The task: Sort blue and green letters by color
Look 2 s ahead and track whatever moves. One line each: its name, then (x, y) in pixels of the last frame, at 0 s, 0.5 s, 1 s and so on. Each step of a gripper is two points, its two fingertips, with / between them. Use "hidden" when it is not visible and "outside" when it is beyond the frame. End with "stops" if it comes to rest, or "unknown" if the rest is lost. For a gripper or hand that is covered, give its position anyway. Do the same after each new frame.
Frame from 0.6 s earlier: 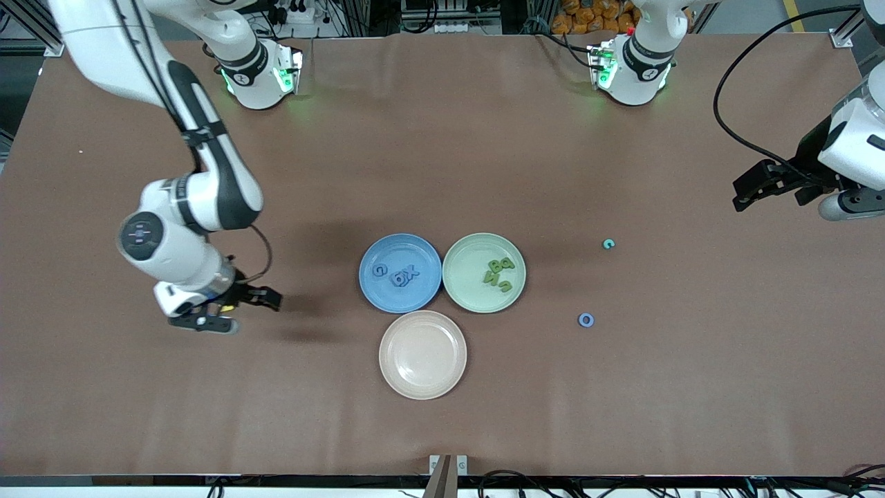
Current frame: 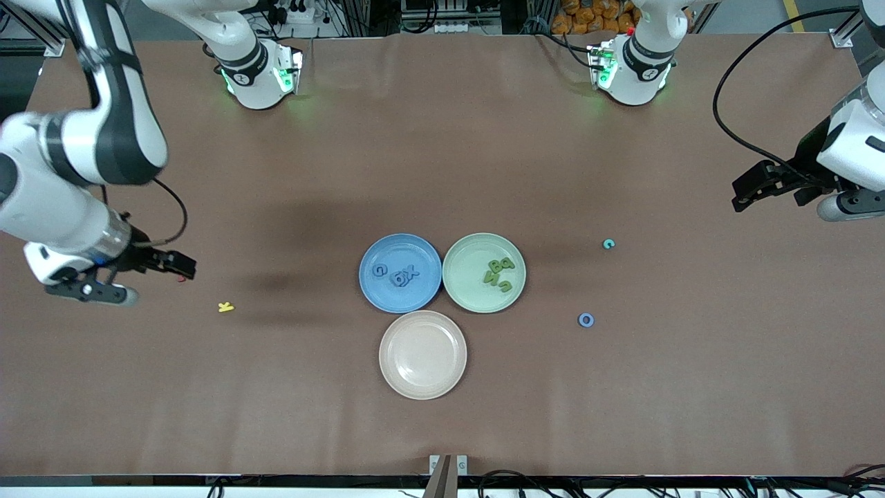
robot's right gripper: (149, 270)/(192, 275) (68, 226)/(123, 232) (22, 189)/(82, 196) (13, 187)/(74, 194) (20, 192)/(80, 198)

